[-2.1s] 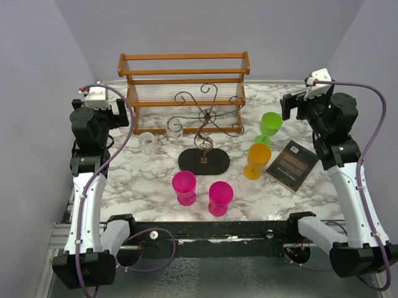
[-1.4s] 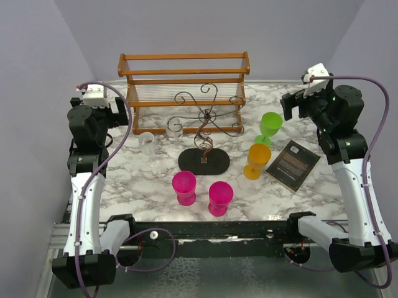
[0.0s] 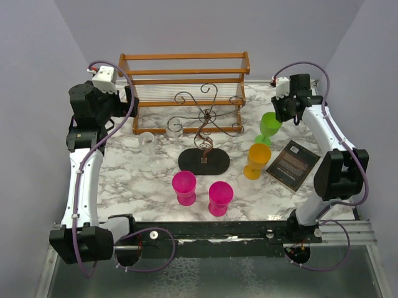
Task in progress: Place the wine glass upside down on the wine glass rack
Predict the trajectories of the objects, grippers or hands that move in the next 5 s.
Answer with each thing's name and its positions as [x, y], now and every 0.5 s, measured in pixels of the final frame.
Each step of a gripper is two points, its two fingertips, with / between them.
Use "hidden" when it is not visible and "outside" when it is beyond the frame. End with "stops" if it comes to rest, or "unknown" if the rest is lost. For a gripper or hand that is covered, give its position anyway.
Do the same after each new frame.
green wine glass: [269, 129] [286, 90] [285, 46] [256, 47] [245, 55] [243, 57] [218, 55] [153, 44] [131, 76] [158, 114] [172, 119]
robot's left gripper: [114, 95]/[139, 99] [111, 82]/[137, 87] [147, 61]/[170, 70] [195, 60]/[210, 67] [210, 60]/[217, 62] [213, 59]/[214, 59] [183, 46]/[184, 46] [104, 27]/[105, 27] [107, 64]/[108, 64] [146, 90]/[146, 91] [166, 96]/[166, 97]
robot's right gripper: [277, 118]/[280, 117] [294, 87]/[295, 86] [308, 30]/[309, 30] [273, 36]/[274, 36] [265, 45]/[266, 44] [264, 47]/[265, 46] [259, 57]/[274, 43] [261, 69]/[280, 51] [260, 83]/[278, 65] [260, 88]/[278, 70] [260, 89]/[278, 71]

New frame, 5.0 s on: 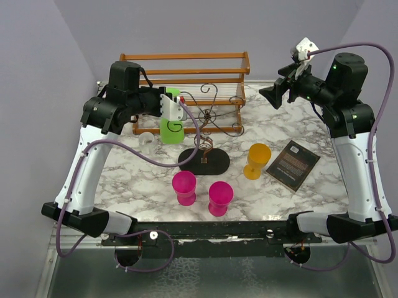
green wine glass: [172, 119] [183, 118] [187, 114] [186, 109] [186, 109] [184, 109] [184, 108] [184, 107] [184, 108] [183, 109] [182, 112]
robot's left gripper: [167, 97]/[167, 97] [183, 96]/[183, 97] [186, 91]/[186, 91] [184, 88]/[184, 89] [184, 88]/[184, 89] [183, 88]/[183, 89] [185, 88]/[185, 88] [184, 88]/[184, 89] [184, 89]/[184, 89] [182, 91]/[182, 91] [180, 93]/[180, 93]
robot's right gripper: [260, 90]/[278, 71] [260, 90]/[277, 71] [246, 103]/[259, 89] [234, 107]/[241, 99] [234, 103]/[235, 102] [235, 104]/[236, 104] [238, 103]/[240, 103] [240, 101]/[242, 101] stops

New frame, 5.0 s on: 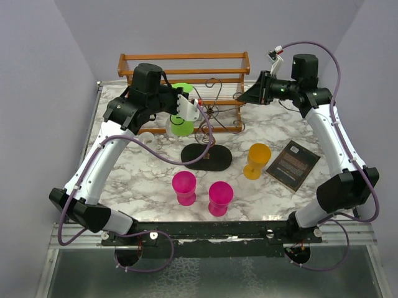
green wine glass: [182, 112] [186, 112] [189, 109] [190, 108] [189, 108] stops
clear wine glass: [175, 133] [175, 133] [175, 133] [175, 133] [175, 133] [175, 133] [175, 133] [173, 132] [171, 131] [168, 127] [161, 110]
robot's left gripper: [180, 93]/[180, 93] [183, 96]/[183, 98] [185, 99]/[184, 108] [175, 82]/[181, 103] [128, 92]/[148, 100] [153, 114]/[167, 118] [161, 119]/[170, 121] [165, 119]/[167, 119] [164, 118]/[165, 119] [162, 116]/[163, 117] [152, 96]/[153, 97]
robot's right gripper: [240, 98]/[241, 98] [239, 98]/[241, 98] [239, 97]/[241, 97] [240, 94]/[246, 91] [243, 92]/[258, 84] [253, 90]/[272, 80] [252, 93]/[271, 82] stops

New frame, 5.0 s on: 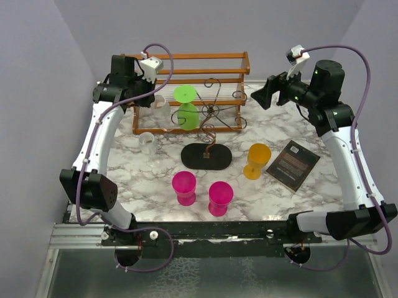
clear wine glass: [162, 112] [165, 78] [189, 54] [212, 53] [213, 52] [218, 55] [233, 54] [241, 42] [222, 51] [211, 59] [204, 66]
robot's left gripper: [154, 99]/[155, 99] [131, 62]/[133, 63] [158, 35]/[159, 36] [189, 41]/[191, 42] [191, 41]/[192, 41] [193, 46]/[195, 47] [173, 41]/[193, 52] [153, 52]/[178, 63] [129, 59]/[156, 69] [123, 59]/[151, 68] [122, 59]/[149, 68]
robot's right gripper: [253, 94]/[272, 83] [255, 87]/[274, 75] [240, 71]/[252, 61] [237, 65]/[244, 61] [237, 66]/[239, 65] [240, 64]/[240, 64] [265, 58]/[266, 57] [275, 31]/[277, 30] [249, 34]/[250, 32] [231, 36]/[232, 34] [216, 44]/[216, 43]

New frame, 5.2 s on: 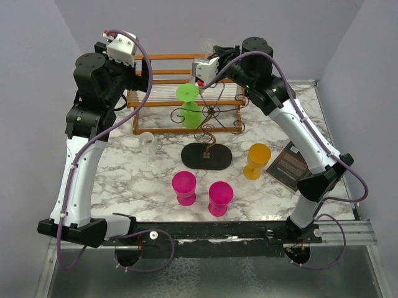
clear wine glass: [202, 69] [203, 77] [205, 85] [207, 91] [215, 96] [221, 95] [220, 93] [217, 92] [215, 93] stops
robot's left gripper: [122, 59]/[149, 68] [122, 58]/[149, 68] [122, 58]/[149, 68] [122, 58]/[150, 68] [123, 58]/[150, 68] [123, 58]/[151, 68] [123, 58]/[151, 68] [124, 58]/[151, 68] [126, 60]/[152, 71] [128, 66]/[154, 77] [129, 86]/[152, 97]
robot's right gripper: [213, 49]/[213, 47] [212, 62]/[212, 60] [213, 68]/[213, 67] [215, 73]/[215, 71] [219, 78]/[219, 76] [227, 77]/[227, 75] [226, 71]/[226, 69] [220, 74]/[220, 72] [219, 80]/[218, 78] [219, 85]/[219, 81] [218, 91]/[217, 83]

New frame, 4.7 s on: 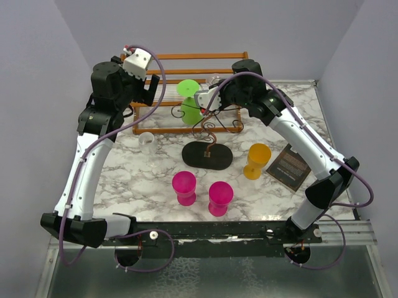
clear wine glass: [149, 148] [149, 148] [149, 148] [149, 147] [143, 139] [142, 95] [172, 53] [195, 62] [197, 63] [215, 62] [271, 48]
robot's left gripper: [131, 75]/[155, 86] [122, 96]/[144, 105] [131, 123]/[146, 130] [137, 136]/[145, 140] [137, 133]/[138, 134] [111, 72]/[113, 73] [156, 50]/[157, 50] [175, 54]/[176, 54] [178, 57]/[179, 57] [175, 57]/[183, 62] [153, 54]/[175, 63]
robot's right gripper: [219, 87]/[218, 82] [218, 92]/[217, 82] [226, 86]/[228, 73] [230, 88]/[234, 75] [233, 84]/[242, 70] [250, 68]/[272, 52] [232, 67]/[250, 53] [227, 64]/[234, 60] [228, 62]/[230, 61] [245, 55]/[247, 55] [314, 45]/[315, 45]

